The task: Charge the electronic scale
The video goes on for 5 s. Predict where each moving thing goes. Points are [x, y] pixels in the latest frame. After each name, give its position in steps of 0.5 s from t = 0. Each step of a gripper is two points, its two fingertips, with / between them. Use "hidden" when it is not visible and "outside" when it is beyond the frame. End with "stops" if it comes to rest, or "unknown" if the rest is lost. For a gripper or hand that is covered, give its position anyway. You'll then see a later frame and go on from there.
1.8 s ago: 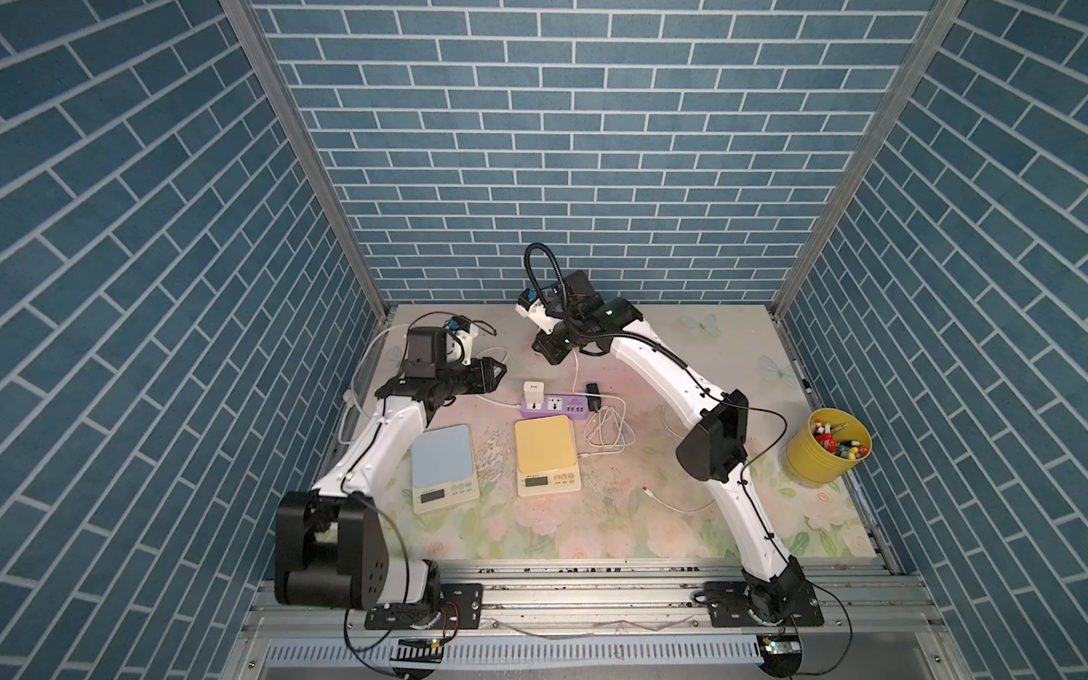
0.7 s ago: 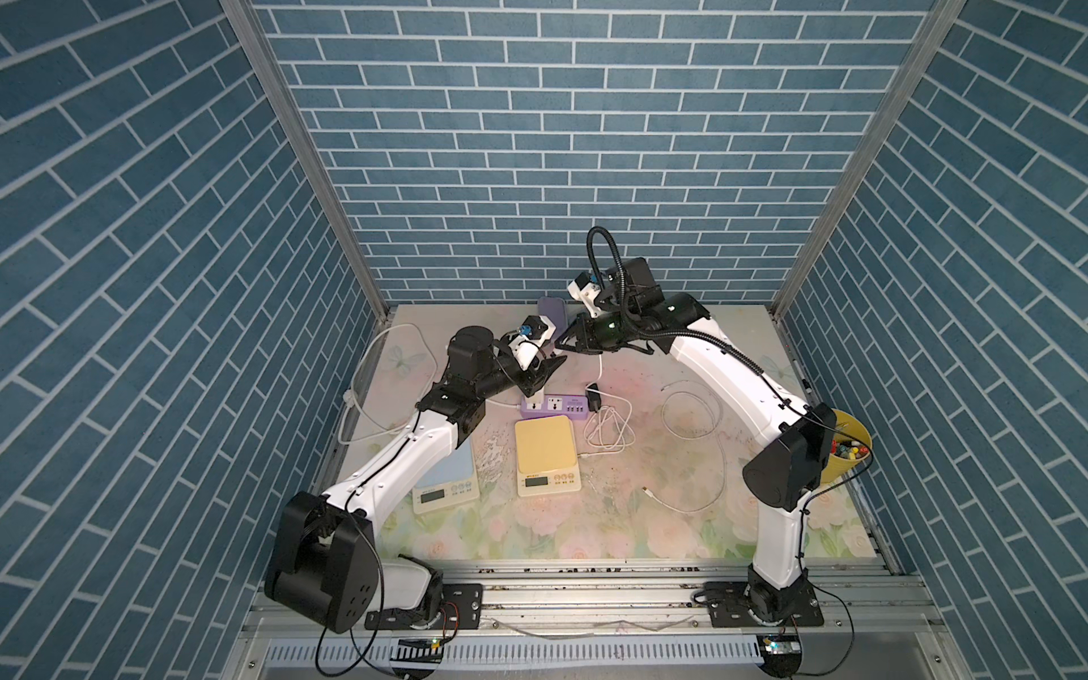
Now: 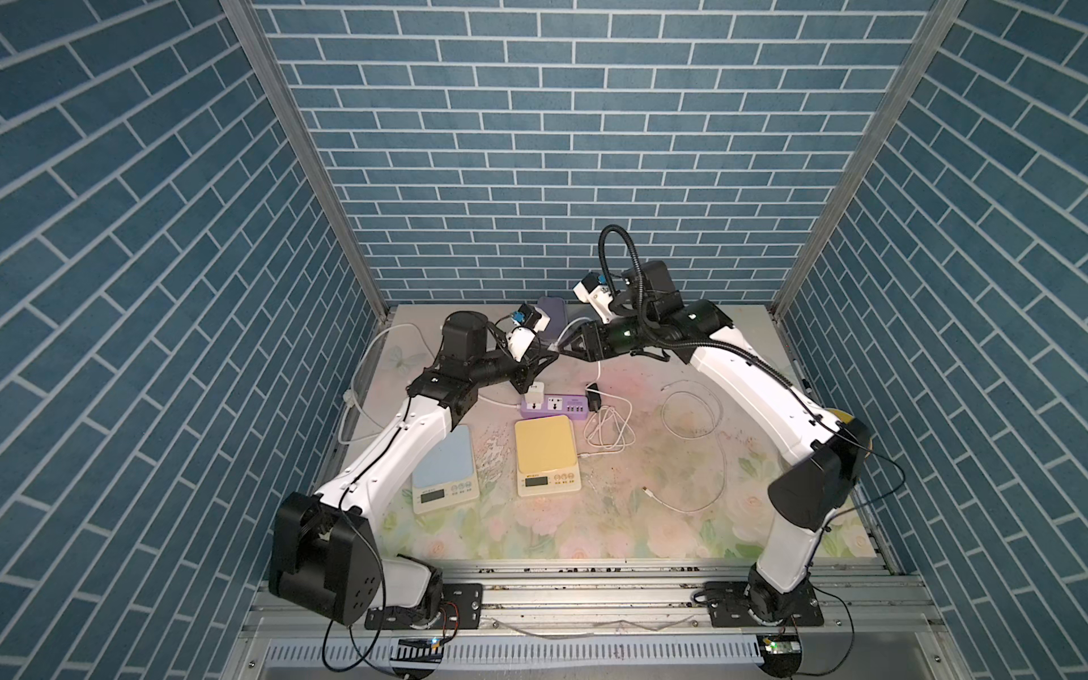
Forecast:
robot's left gripper: [553, 350]/[556, 354] [544, 365]/[547, 368] [546, 379]/[548, 381] [546, 384]/[548, 386] [538, 379]/[540, 381] [539, 381]/[541, 382] [534, 384]/[541, 389] [519, 369]/[532, 384] [554, 356]/[561, 370] [564, 369]/[564, 370] [552, 364]/[553, 365]
robot's right gripper: [559, 350]/[571, 348] [576, 395]/[579, 372] [561, 390]/[558, 371] [555, 388]/[551, 376] [558, 387]/[555, 375] [544, 378]/[539, 363] [540, 370]/[539, 367] [577, 357]/[577, 354] [573, 376]/[573, 374] [573, 378]/[573, 376] [584, 370]/[600, 360]

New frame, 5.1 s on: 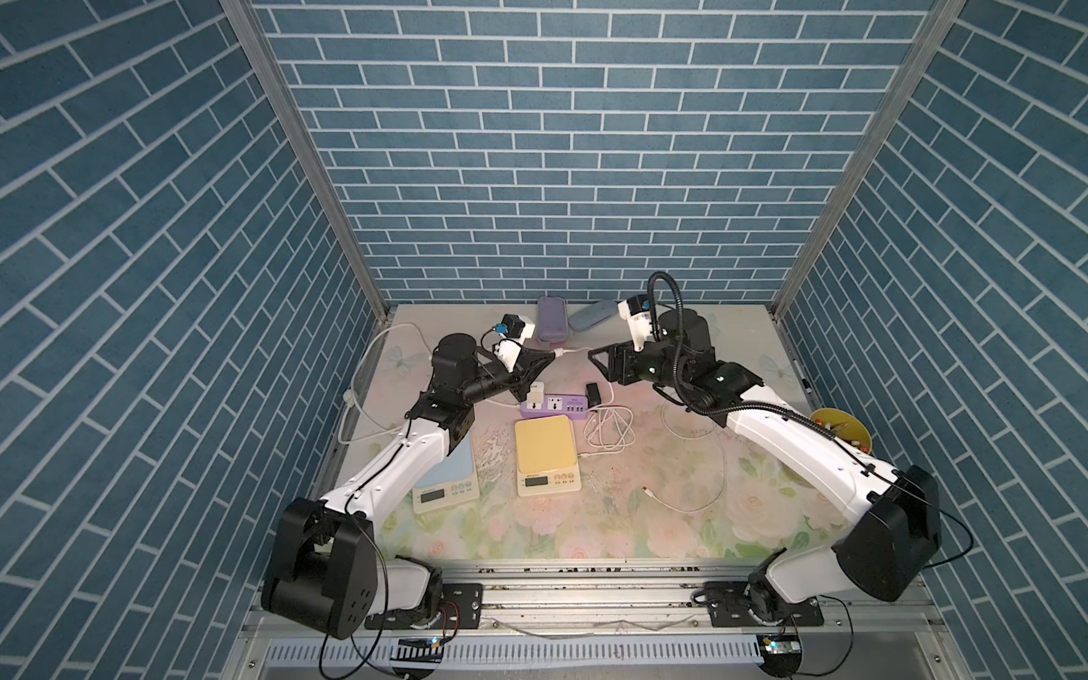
robot's left gripper: [553, 355]/[554, 356] [553, 340]/[554, 341] [556, 336]/[557, 337] [557, 338]/[558, 339] [546, 355]/[557, 368] [553, 356]/[561, 365] [565, 361]/[565, 362] [559, 363]/[560, 364] [558, 362]/[559, 363] [551, 358]/[559, 368] [495, 386]/[511, 387]
robot's right gripper: [589, 355]/[610, 350] [574, 326]/[589, 341] [563, 319]/[571, 335] [563, 321]/[564, 322] [559, 325]/[561, 325] [565, 341]/[567, 341] [564, 340]/[566, 340] [561, 342]/[576, 344] [557, 349]/[561, 350] [552, 352]/[556, 353] [542, 367]/[548, 367]

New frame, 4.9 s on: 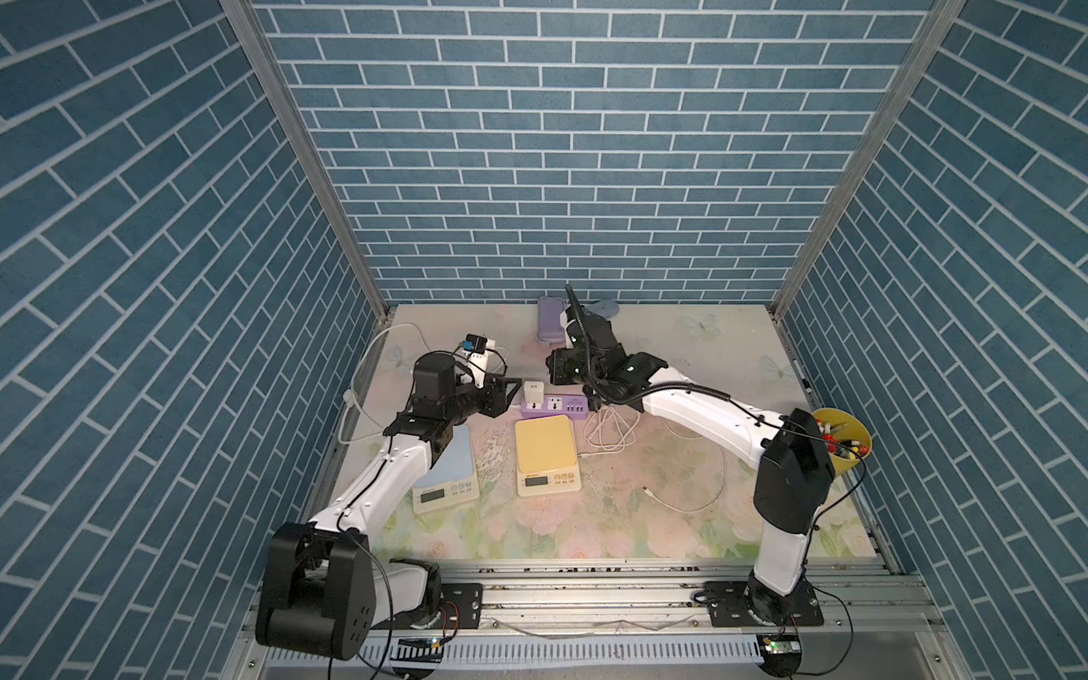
robot's left gripper: [504, 377]/[521, 382] [499, 388]/[512, 384] [510, 393]/[520, 388] [513, 398]/[524, 392] [515, 399]/[525, 393] [520, 400]/[530, 393] [523, 401]/[532, 394] [523, 401]/[532, 395] [522, 401]/[532, 395] [503, 375]/[521, 369] [469, 378]/[491, 376]
robot's right gripper: [547, 361]/[552, 361] [525, 364]/[530, 363] [528, 365]/[533, 364] [531, 375]/[536, 374] [532, 374]/[537, 373] [535, 374]/[541, 374] [542, 377]/[548, 377] [539, 381]/[545, 380] [540, 384]/[545, 384] [533, 375]/[555, 371] [508, 382]/[527, 376]

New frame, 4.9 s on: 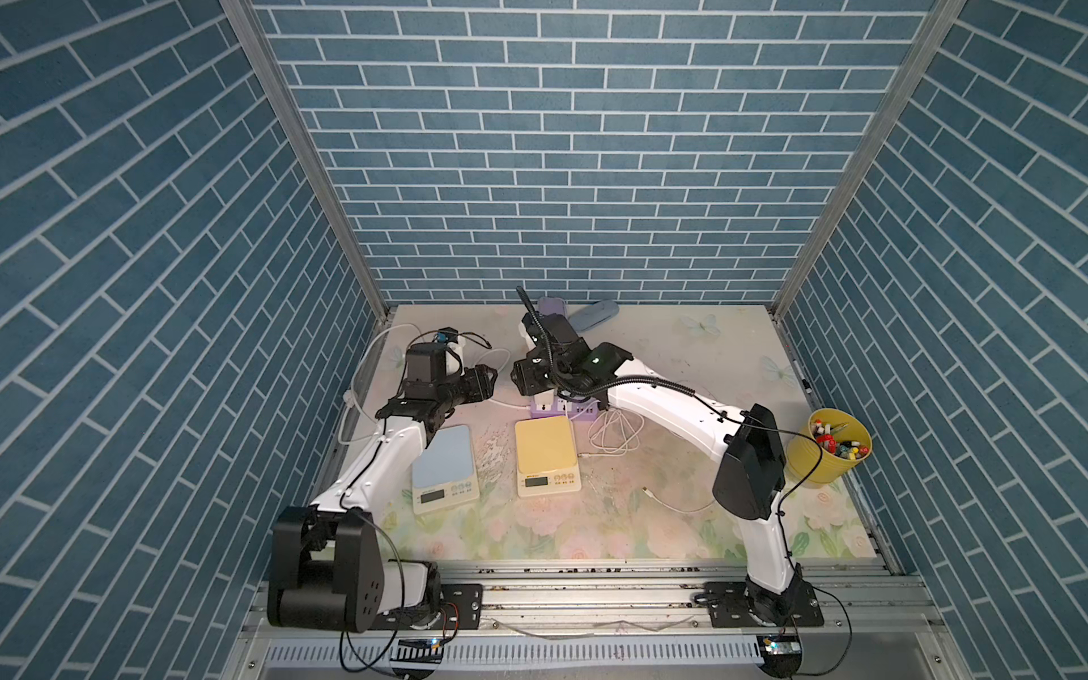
white charging cable: [610, 427] [611, 429] [612, 432] [613, 435] [615, 438] [610, 447] [604, 457] [602, 460] [602, 462] [625, 424] [634, 403]
robot's left gripper: [473, 376]/[496, 372] [520, 409]/[539, 422] [585, 440]/[592, 457] [583, 449]/[586, 462] [592, 455]/[592, 457] [593, 443]/[593, 445] [585, 454]/[585, 455] [586, 454]/[586, 455] [581, 449]/[583, 459] [509, 423]/[528, 430] [516, 429]/[535, 429]
robot's right gripper: [513, 376]/[534, 369] [562, 380]/[580, 376] [675, 403]/[696, 409] [680, 407]/[700, 413] [680, 397]/[699, 399] [643, 452]/[656, 434] [609, 470]/[611, 444] [598, 458]/[597, 449] [600, 444]/[600, 442] [651, 375]/[652, 373] [649, 337]/[650, 335]

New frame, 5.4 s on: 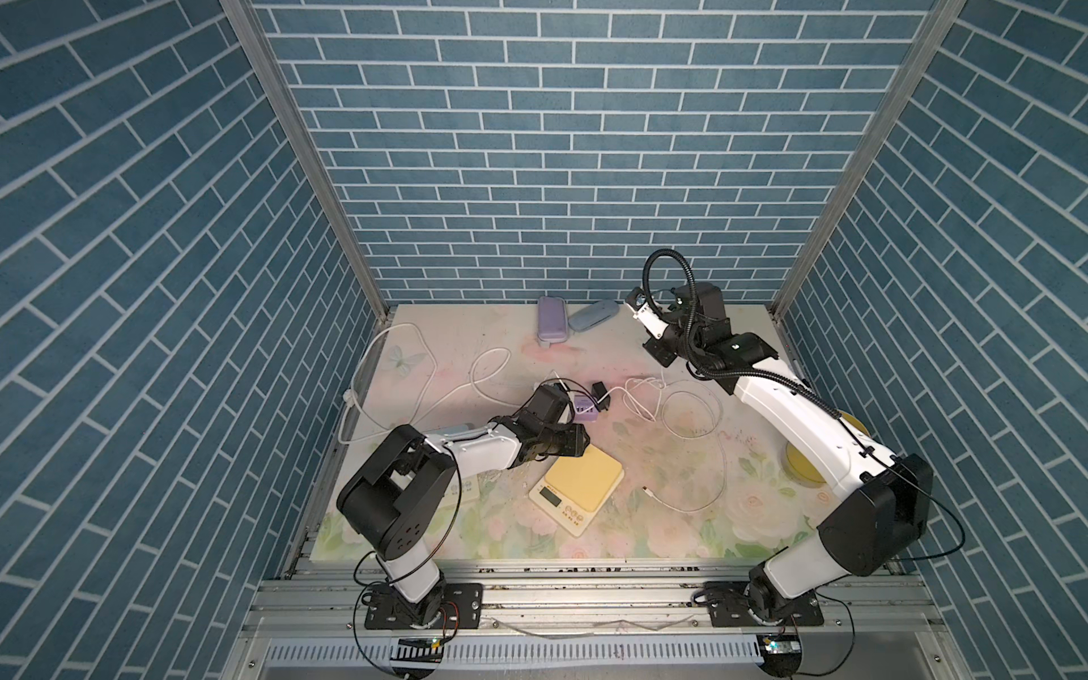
white charging cable: [634, 396] [607, 414] [574, 428] [551, 429] [563, 420] [558, 422] [550, 426] [542, 430] stops
robot's left gripper: [569, 439]/[587, 440] [437, 420]/[473, 411] [390, 498]/[424, 463] [422, 493]/[448, 460] [419, 480]/[449, 450] [416, 477]/[448, 449] [413, 480]/[446, 453] [423, 475]/[455, 453] stops
robot's right gripper: [646, 327]/[648, 326] [569, 379]/[570, 377] [516, 421]/[516, 419] [514, 430]/[515, 428] [547, 387]/[548, 386] [540, 419]/[541, 417] [510, 476]/[511, 474] [513, 468]/[514, 467] [506, 481]/[506, 480] [507, 486]/[508, 484] [507, 492]/[507, 490]

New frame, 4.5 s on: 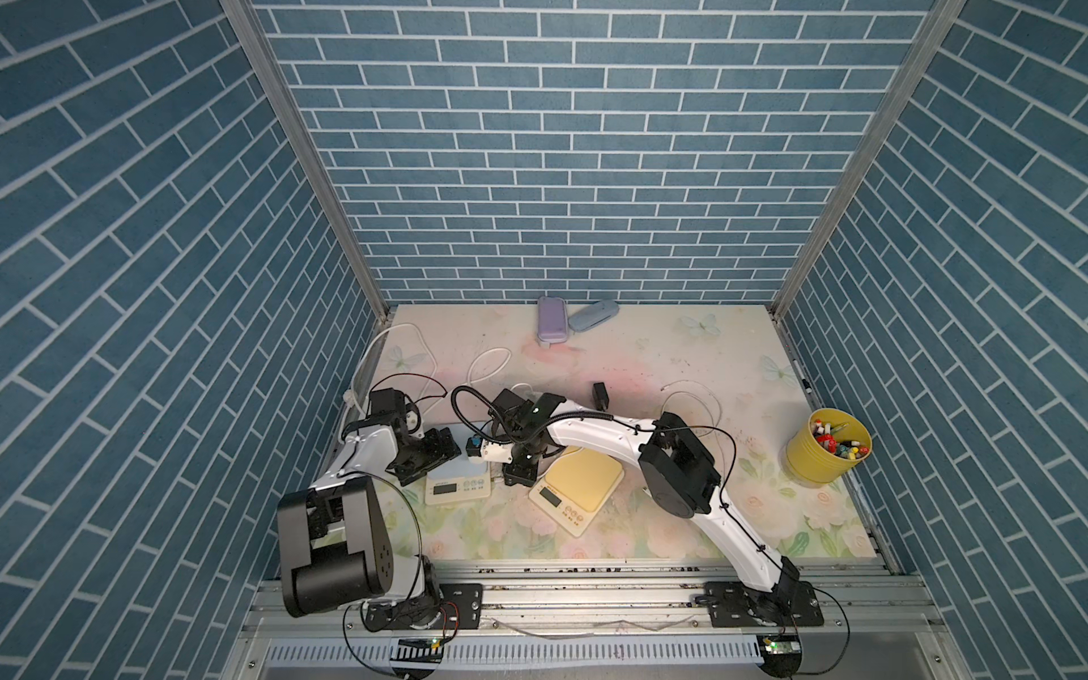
robot's left gripper: [428, 471]/[460, 452] [429, 476]/[458, 456] [429, 484]/[454, 461] [429, 491]/[453, 465] [430, 494]/[457, 465] [423, 481]/[454, 451] [424, 494]/[456, 464] [427, 495]/[458, 465] stops
robot's right gripper: [507, 486]/[508, 484] [507, 492]/[507, 490] [509, 493]/[509, 491] [511, 502]/[511, 501] [512, 483]/[512, 481] [521, 474]/[522, 473] [521, 495]/[521, 493] [519, 500]/[519, 498] [514, 501]/[514, 500] stops

